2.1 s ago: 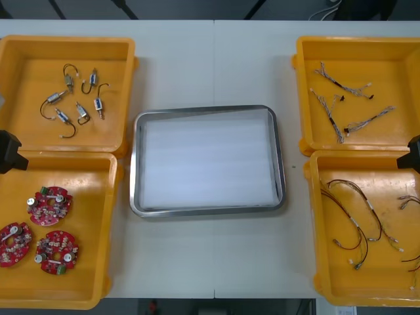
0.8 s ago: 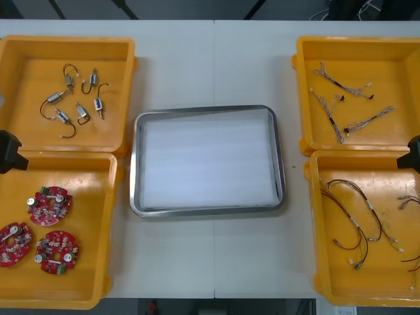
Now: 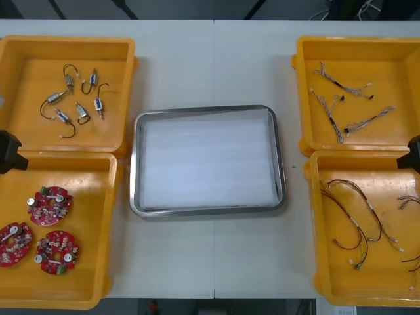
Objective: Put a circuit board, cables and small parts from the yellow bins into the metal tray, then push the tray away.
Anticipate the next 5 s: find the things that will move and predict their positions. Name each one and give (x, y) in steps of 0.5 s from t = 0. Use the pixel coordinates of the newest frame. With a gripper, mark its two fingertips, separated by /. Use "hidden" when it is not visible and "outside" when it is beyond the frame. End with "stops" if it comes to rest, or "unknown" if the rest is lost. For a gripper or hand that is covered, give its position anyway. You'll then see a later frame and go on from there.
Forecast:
left gripper: (27, 164)/(20, 144) (27, 164)/(20, 144) (30, 166)/(23, 147) outside outside outside outside (9, 207)/(3, 190) (19, 217)/(12, 201) (26, 227)/(19, 211) (27, 230)/(21, 214)
right gripper: (398, 164)/(408, 145) (398, 164)/(408, 145) (396, 175)/(406, 156) (401, 191)/(409, 171) (411, 204)/(416, 186) (417, 216)/(419, 199) (417, 225)/(419, 208) (413, 234)/(419, 217) (414, 233)/(419, 217) (417, 234)/(419, 222) outside

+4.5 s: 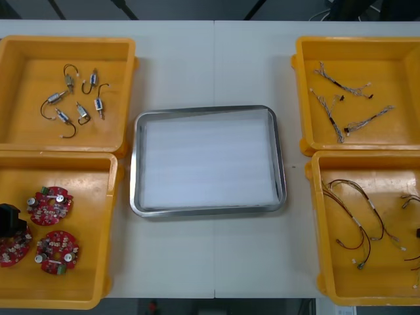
round red circuit board: (11, 244) (11, 244) (11, 244) (10, 242) (4, 230) hidden hidden hidden (66, 168) (116, 173) (142, 176)
red, black and yellow cable: (419, 232) (418, 227) (417, 219) (416, 208) (410, 193) (393, 174) (381, 168) (377, 170) stops
left gripper: (26, 227)/(19, 211) (27, 230)/(21, 214) (26, 231)/(21, 217) (22, 230)/(19, 219) (9, 216)/(8, 205) outside outside outside (73, 157)/(71, 149) (119, 160)/(117, 153) (145, 165)/(142, 157)
right gripper: (417, 234)/(419, 222) outside outside outside (416, 186)/(418, 179) (402, 176)/(404, 169) (389, 171)/(390, 165) (385, 172)/(386, 167) stops

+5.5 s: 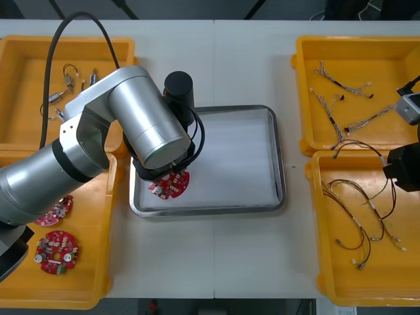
red, black and yellow cable: (377, 171) (377, 171) (376, 172) (368, 173) (335, 174) (288, 175) (265, 179) (242, 183) (229, 185) stops
left gripper: (171, 169)/(168, 161) (171, 171)/(168, 163) (168, 173)/(174, 164) (158, 173)/(182, 162) (130, 157)/(158, 144) (81, 133)/(110, 125) (59, 113)/(75, 99) (37, 93)/(40, 73) (30, 81)/(25, 60) (46, 89)/(39, 71) (56, 99)/(48, 83)
right gripper: (384, 173)/(385, 167) (384, 173)/(385, 167) (383, 173)/(385, 168) (376, 174)/(377, 169) (340, 174)/(342, 170) (291, 181)/(293, 176) (268, 182)/(269, 178) (245, 184)/(245, 179) (231, 187)/(231, 178) (233, 179)/(232, 164) (250, 148)/(248, 130)

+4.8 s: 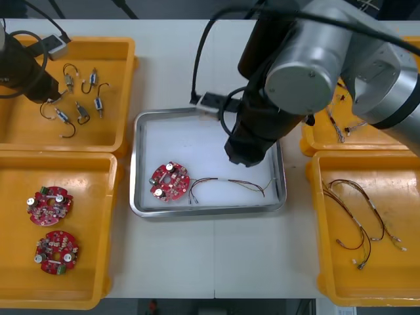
small metal solenoid with black wire: (52, 102) (52, 102) (52, 102) (52, 103) (56, 104) (57, 100) (54, 87) (42, 75) (21, 70) (28, 67) (78, 78)
twisted black and white cable: (368, 121) (368, 121) (368, 121) (368, 121) (368, 121) (368, 121) (368, 121) (368, 121) (366, 119) (366, 109) (372, 93)
left gripper: (56, 98)/(48, 82) (56, 100)/(47, 85) (59, 107)/(51, 91) (61, 110)/(54, 96) (60, 104)/(56, 97) (61, 100)/(56, 93) (58, 86)/(53, 79) (48, 75)/(43, 67) (28, 70)/(23, 62) (31, 68)/(29, 60) (69, 81)/(79, 77)
right gripper: (235, 162)/(234, 146) (272, 127)/(269, 107) (324, 119)/(309, 101) (370, 114)/(345, 97) (385, 118)/(367, 98) (387, 123)/(371, 104) (373, 129)/(360, 112) (370, 131)/(358, 114) (365, 122)/(362, 118) (368, 111)/(363, 107) (375, 96)/(370, 93)

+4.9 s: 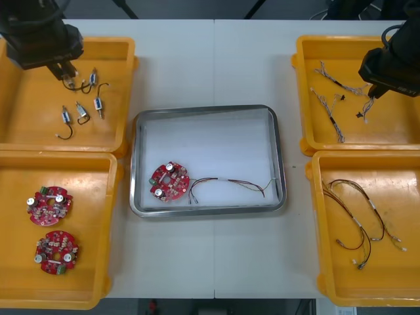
small metal solenoid with black wire: (71, 75) (104, 90) (137, 105) (152, 123) (158, 135) (161, 140) (162, 144) stops
twisted black and white cable: (373, 94) (365, 85) (356, 76) (355, 84) (356, 89) (356, 89) (356, 89) (355, 92) (353, 96) (351, 100) (299, 118)
left gripper: (62, 78)/(72, 74) (96, 92)/(106, 89) (129, 107)/(139, 105) (145, 126)/(154, 125) (151, 136)/(159, 136) (154, 139)/(162, 138) (153, 140)/(167, 139) (143, 128)/(163, 126) (128, 107)/(154, 104) (113, 85)/(144, 82) (60, 79)/(91, 71)
right gripper: (376, 97)/(371, 94) (369, 89)/(365, 86) (362, 82)/(358, 78) (360, 90)/(357, 86) (360, 94)/(357, 91) (360, 94)/(357, 91) (360, 94)/(357, 91) (359, 97)/(356, 93) (357, 101)/(355, 97) (356, 105)/(353, 100) (305, 123)/(305, 118)

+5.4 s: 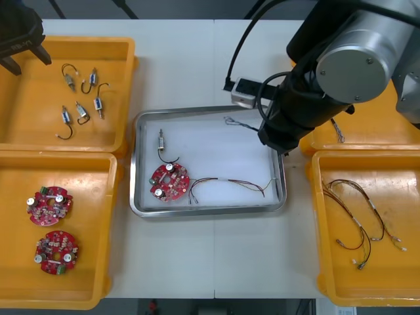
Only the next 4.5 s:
twisted black and white cable: (258, 132) (240, 137) (232, 136) (230, 142) stops
small metal solenoid with black wire: (66, 121) (66, 121) (66, 121) (66, 121) (66, 121) (66, 121) (66, 121) (64, 122) (63, 123) (57, 119)
left gripper: (17, 73)/(49, 63) (18, 82)/(47, 73) (25, 100)/(52, 91) (38, 111)/(62, 103) (48, 117)/(71, 109) (52, 121)/(73, 114) (54, 124)/(75, 116) (57, 122)/(69, 117) (59, 120)/(66, 117) (54, 119)/(62, 116)
right gripper: (265, 137)/(266, 133) (246, 140)/(247, 136) (236, 138)/(236, 133) (231, 147)/(232, 137) (238, 143)/(238, 125) (268, 128)/(268, 110) (315, 122)/(317, 101) (351, 131)/(356, 107) (377, 142)/(387, 117) (389, 154)/(399, 130)

